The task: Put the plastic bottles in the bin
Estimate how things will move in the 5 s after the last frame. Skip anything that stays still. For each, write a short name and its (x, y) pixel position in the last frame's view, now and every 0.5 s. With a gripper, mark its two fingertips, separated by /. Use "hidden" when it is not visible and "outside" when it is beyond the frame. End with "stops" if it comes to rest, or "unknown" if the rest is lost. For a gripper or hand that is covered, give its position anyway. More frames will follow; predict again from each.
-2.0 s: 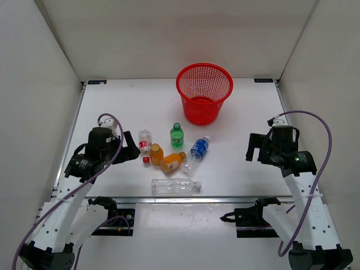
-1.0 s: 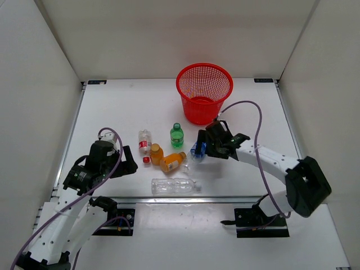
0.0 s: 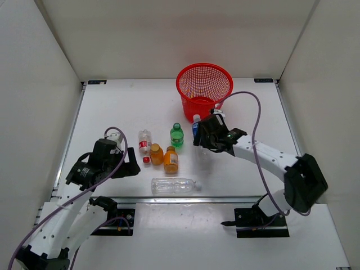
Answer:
blue-label plastic bottle: (200, 140) (194, 82) (203, 92) (203, 94) (202, 97) stops
red-label clear bottle: (145, 146) (145, 146) (145, 146) (145, 146) (145, 146) (142, 143) (138, 127) (176, 63) (211, 84) (214, 92) (214, 93)
robot's left gripper: (121, 171)/(139, 169) (123, 162)/(142, 159) (122, 149)/(140, 146) (122, 147)/(140, 144) (129, 143)/(147, 138) (134, 143)/(149, 137) (129, 133)/(140, 128) (166, 53)/(179, 48) (195, 68)/(212, 63) (163, 79)/(182, 75) (108, 156)/(127, 149)
robot's right gripper: (195, 141)/(207, 143) (187, 92)/(199, 91) (202, 77)/(218, 77) (201, 75)/(222, 73) (245, 122)/(269, 126) (253, 147)/(276, 155) (255, 147)/(277, 156) (261, 144)/(284, 153) (258, 146)/(280, 155) (239, 146)/(261, 149) (183, 144)/(200, 135)

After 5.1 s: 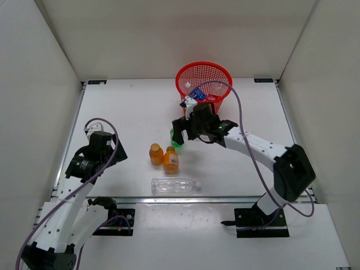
green plastic bottle: (177, 136) (177, 136) (174, 117) (213, 65) (205, 91) (196, 96) stops
orange juice bottle: (156, 154) (156, 154) (156, 154) (156, 154) (156, 154) (156, 154) (156, 154) (156, 153) (161, 122) (191, 93) (201, 97)
robot's left gripper: (103, 161)/(122, 153) (100, 171)/(120, 164) (98, 162)/(118, 154) (102, 157)/(121, 149) (111, 153)/(130, 147) (133, 147)/(152, 147) (147, 142)/(165, 145) (150, 148)/(161, 149) (148, 128)/(161, 128) (192, 61)/(205, 61) (194, 76)/(213, 76)
robot's right gripper: (173, 138)/(189, 129) (168, 135)/(183, 128) (166, 115)/(178, 109) (210, 60)/(224, 59) (199, 83)/(218, 83) (224, 89)/(247, 90) (253, 121)/(275, 128) (258, 130)/(280, 138) (254, 131)/(275, 139) (256, 139)/(277, 149) (246, 140)/(268, 145)

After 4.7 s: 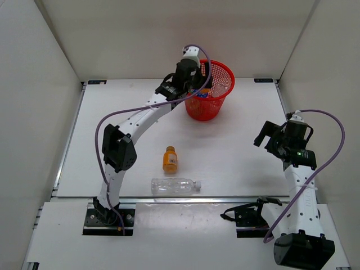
blue-label plastic bottle: (204, 94) (204, 93) (204, 93) (204, 93) (204, 93) (203, 93) (198, 90) stops
orange juice bottle: (204, 86) (200, 104) stops
orange juice bottle with white label: (170, 160) (170, 160) (170, 160) (169, 159) (174, 115) (198, 85) (212, 90) stops
clear plastic bottle: (175, 186) (175, 186) (175, 186) (175, 186) (175, 186) (175, 186) (175, 186) (175, 186) (173, 183) (182, 125) (206, 57)
robot's left gripper: (194, 77)/(212, 78) (175, 84)/(194, 84) (113, 167)/(132, 161) (112, 173)/(130, 166) (112, 169)/(131, 163) (122, 161)/(141, 158) (148, 156)/(164, 161) (174, 174)/(183, 187) (174, 177)/(181, 186) (181, 116)/(192, 124) (200, 51)/(214, 51)
robot's right gripper: (257, 140)/(277, 149) (229, 142)/(250, 142) (175, 152)/(194, 145) (162, 159)/(178, 154) (155, 124)/(168, 120) (202, 58)/(220, 57) (208, 75)/(229, 74) (240, 119)/(261, 123) (242, 132)/(261, 137) (255, 133)/(276, 141) (253, 135)/(273, 143)

